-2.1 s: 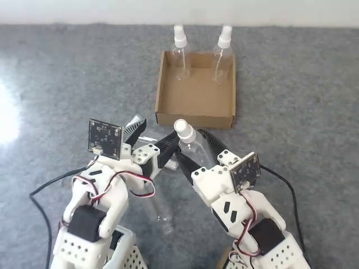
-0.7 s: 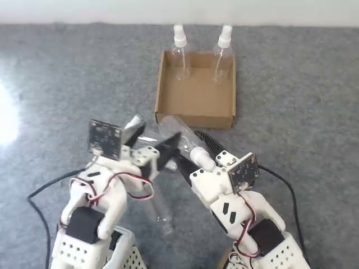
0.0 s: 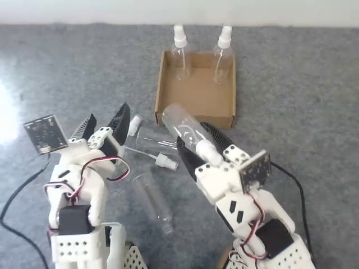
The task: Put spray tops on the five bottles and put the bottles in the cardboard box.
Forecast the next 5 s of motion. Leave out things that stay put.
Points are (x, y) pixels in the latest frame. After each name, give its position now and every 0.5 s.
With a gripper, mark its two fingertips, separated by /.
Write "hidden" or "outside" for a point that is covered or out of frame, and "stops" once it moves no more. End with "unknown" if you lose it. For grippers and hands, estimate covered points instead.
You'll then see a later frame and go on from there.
clear bottle with white spray top: (190, 133) (181, 110) (180, 90) (180, 78) hidden hidden hidden hidden hidden hidden hidden
left gripper: (92, 113)/(126, 103) (91, 113)/(125, 102) (85, 114)/(118, 101) (81, 114)/(113, 100) stops
right gripper: (178, 137)/(201, 122) (168, 113)/(192, 100) (170, 95)/(191, 86) (172, 85)/(192, 77) (175, 85)/(193, 77) (174, 89)/(193, 81) (173, 87)/(192, 80) stops

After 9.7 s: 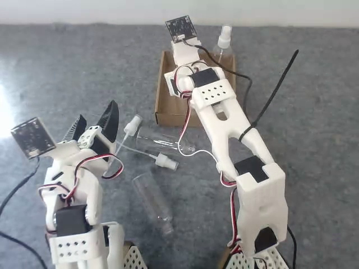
clear bottle with white spray top: (183, 83) (185, 83) (187, 80) (185, 89) (182, 78) (180, 71) (179, 76) stops
right gripper: (174, 87)/(192, 81) (175, 83)/(195, 77) (177, 81)/(197, 73) (172, 88)/(196, 80) (168, 74)/(192, 68) (164, 64)/(188, 60) (164, 72)/(188, 67) (166, 72)/(189, 66) (167, 71)/(190, 65) (168, 72)/(191, 65) (168, 72)/(194, 65)

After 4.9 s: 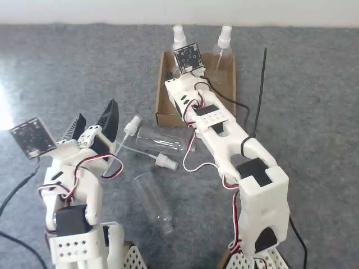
left gripper: (80, 113)/(113, 99) (80, 113)/(113, 99) (80, 113)/(113, 99) (80, 113)/(113, 99) (80, 113)/(113, 99) (79, 112)/(113, 99) (68, 117)/(102, 104) (42, 140)/(72, 120) (38, 147)/(66, 125) stops
right gripper: (168, 72)/(192, 66) (169, 73)/(198, 64) (169, 72)/(204, 61) (172, 73)/(206, 62) (177, 77)/(207, 67) (176, 87)/(196, 80) (173, 105)/(185, 100) (158, 141)/(171, 134) (145, 175)/(159, 164) (142, 205)/(160, 191) (145, 208)/(162, 196)

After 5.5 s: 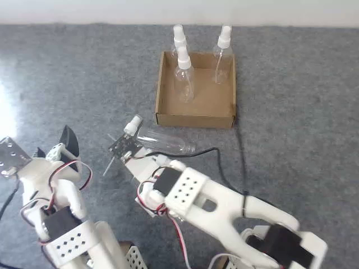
clear bottle without top: (154, 198) (166, 170) (178, 150) (212, 138) (237, 148) (246, 158) (245, 162) (245, 164) (245, 164) hidden hidden
right gripper: (145, 201)/(162, 191) (154, 171)/(176, 162) (164, 148)/(191, 143) (197, 130)/(225, 138) (225, 139)/(248, 151) (237, 149)/(257, 162) (235, 151)/(258, 165) (236, 154)/(262, 163) (239, 161)/(263, 157) (239, 169)/(253, 154) (239, 177)/(243, 151)

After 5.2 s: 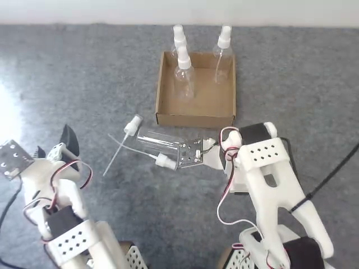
left gripper: (38, 146)/(66, 124) (38, 146)/(66, 124) (39, 146)/(66, 124) (39, 146)/(66, 124) (39, 146)/(66, 124) (39, 146)/(66, 124) (38, 146)/(66, 124) (38, 146)/(65, 124) (39, 146)/(66, 124) (39, 146)/(66, 124) (53, 139)/(83, 122)
right gripper: (239, 180)/(239, 150) (237, 181)/(240, 151) (236, 177)/(241, 151) (233, 174)/(247, 155) (232, 170)/(249, 156) (232, 170)/(247, 155) (228, 169)/(244, 154) (213, 167)/(232, 151) (199, 158)/(223, 144) (195, 147)/(221, 134) (197, 145)/(221, 134)

